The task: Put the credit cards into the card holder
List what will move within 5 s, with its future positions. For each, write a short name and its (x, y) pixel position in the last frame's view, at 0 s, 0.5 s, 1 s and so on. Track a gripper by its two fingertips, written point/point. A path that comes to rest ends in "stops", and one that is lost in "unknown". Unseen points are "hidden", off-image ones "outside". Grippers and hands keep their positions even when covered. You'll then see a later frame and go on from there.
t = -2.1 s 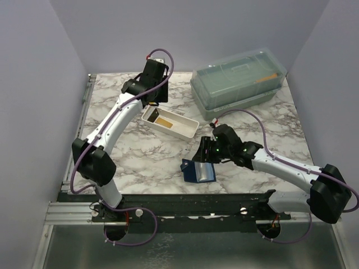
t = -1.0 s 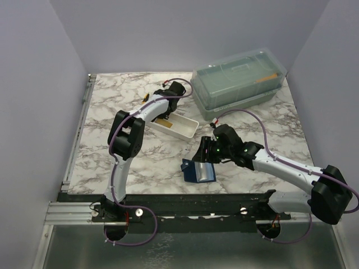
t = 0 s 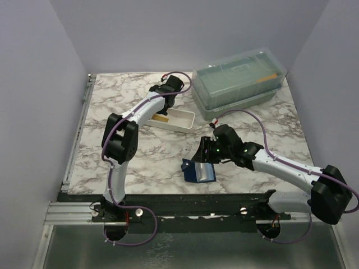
black credit card: hidden hidden (152, 113) (152, 113) (151, 113) (150, 105) (174, 117) (199, 141) (207, 149) (208, 144) (210, 142)
robot's left gripper: (151, 111)/(151, 111) (155, 102)/(155, 102) (151, 106)/(157, 107) (149, 112)/(153, 113) (150, 114)/(150, 114) (150, 104)/(150, 104) (174, 108)/(174, 108) (198, 138)/(198, 138) (206, 152)/(206, 152) (207, 141)/(207, 141) (208, 141)/(208, 141)
robot's right gripper: (192, 160)/(200, 160) (191, 158)/(198, 158) (190, 157)/(197, 157) (190, 156)/(197, 157) (190, 156)/(197, 157) (193, 156)/(201, 156) (185, 148)/(192, 148) (207, 149)/(214, 151) (210, 162)/(218, 165) (210, 147)/(213, 148) (210, 144)/(210, 144)

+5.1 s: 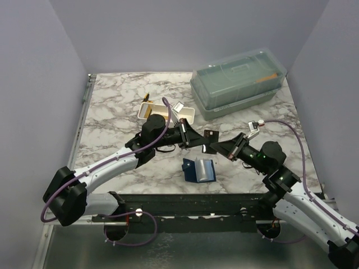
black credit card: (210, 142) (219, 168) (217, 171) (215, 171) (209, 173) (199, 172) (191, 173) (187, 173) (183, 172) (179, 172) (192, 173)
blue card holder: (199, 171) (199, 171) (198, 171) (197, 171) (197, 171) (192, 171) (191, 172) (183, 173) stops
robot's left gripper: (208, 142)/(208, 141) (181, 161)/(196, 157) (177, 169)/(187, 167) (177, 169)/(185, 167) (177, 168)/(185, 167) (177, 170)/(183, 169) (176, 171)/(183, 170) (169, 170)/(185, 165) (167, 170)/(181, 165) (166, 171)/(174, 168) (167, 171)/(170, 170)
robot's right gripper: (211, 144)/(211, 144) (219, 171)/(219, 171) (217, 174)/(217, 174) (215, 173)/(215, 173) (208, 175)/(208, 175) (199, 175)/(199, 175) (191, 175)/(191, 175) (187, 176)/(187, 176) (182, 173)/(182, 173) (179, 175)/(179, 175) (194, 174)/(194, 174)

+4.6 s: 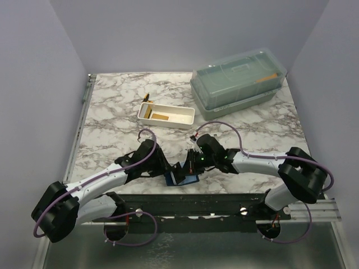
black credit card: (178, 173) (195, 173) (200, 178) (198, 177) (190, 175) (187, 175) (187, 175) (191, 174) (196, 176) (193, 179) (192, 177)
robot's left gripper: (167, 171)/(172, 169) (167, 171)/(169, 170) (168, 171)/(169, 170) (168, 171)/(169, 170) (169, 170)/(170, 170) (174, 168)/(175, 168) (166, 166)/(179, 161) (172, 167)/(177, 165) (172, 166)/(176, 165) (170, 166)/(173, 165) (170, 167)/(172, 166)
robot's right gripper: (179, 175)/(179, 175) (196, 175)/(196, 175) (201, 180)/(201, 180) (199, 179)/(199, 179) (191, 177)/(191, 177) (188, 178)/(188, 178) (188, 178)/(188, 178) (190, 176)/(190, 176) (198, 181)/(198, 181) (195, 182)/(195, 182) (193, 179)/(193, 179)

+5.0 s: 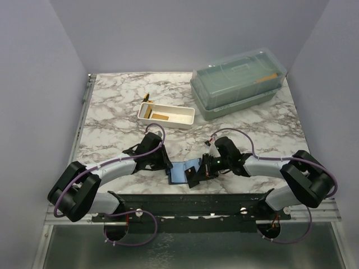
black credit card: (192, 177) (190, 177) (188, 173) (186, 172) (187, 171) (186, 172) (186, 172) (184, 172) (181, 173) (179, 174) (178, 174)
robot's left gripper: (170, 167)/(172, 166) (170, 166)/(172, 166) (170, 166)/(172, 166) (171, 166)/(172, 166) (170, 169)/(174, 168) (168, 174)/(173, 171) (170, 171)/(171, 171) (171, 170)/(171, 170) (171, 169)/(171, 169) stops
robot's right gripper: (193, 179)/(193, 179) (191, 179)/(191, 179) (190, 175)/(190, 175) (187, 172)/(187, 172) (187, 174)/(187, 174) (184, 174)/(186, 174) (183, 173)/(186, 173) (186, 174)/(189, 174) (183, 175)/(185, 175) (178, 178)/(183, 178) (178, 177)/(183, 177)

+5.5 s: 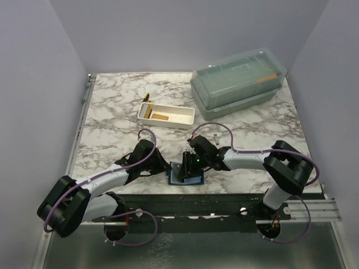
robot's left gripper: (172, 168)/(172, 168) (166, 170)/(174, 166) (176, 164)/(179, 163) (187, 172)/(188, 171) (189, 172)/(189, 172) stops
robot's right gripper: (179, 177)/(184, 177) (183, 174)/(190, 174) (194, 171)/(200, 172) (197, 171)/(203, 172) (195, 172)/(200, 172) (195, 172)/(200, 173) stops

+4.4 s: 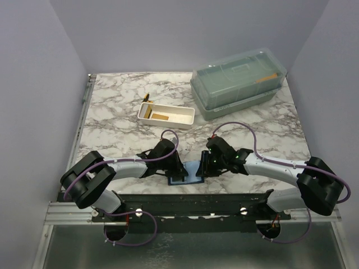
robot's left gripper: (188, 174)/(188, 174) (188, 174)/(188, 174) (188, 174)/(188, 174) (188, 174)/(188, 174) (187, 174)/(187, 174) (176, 169)/(184, 166) (181, 161)/(187, 159) (178, 162)/(186, 159) (179, 162)/(183, 161) (179, 164)/(182, 162) (176, 165)/(184, 162)
robot's right gripper: (197, 175)/(202, 175) (196, 175)/(200, 175) (196, 175)/(201, 176) (196, 176)/(199, 176) (192, 174)/(194, 174) (187, 171)/(188, 171) stops

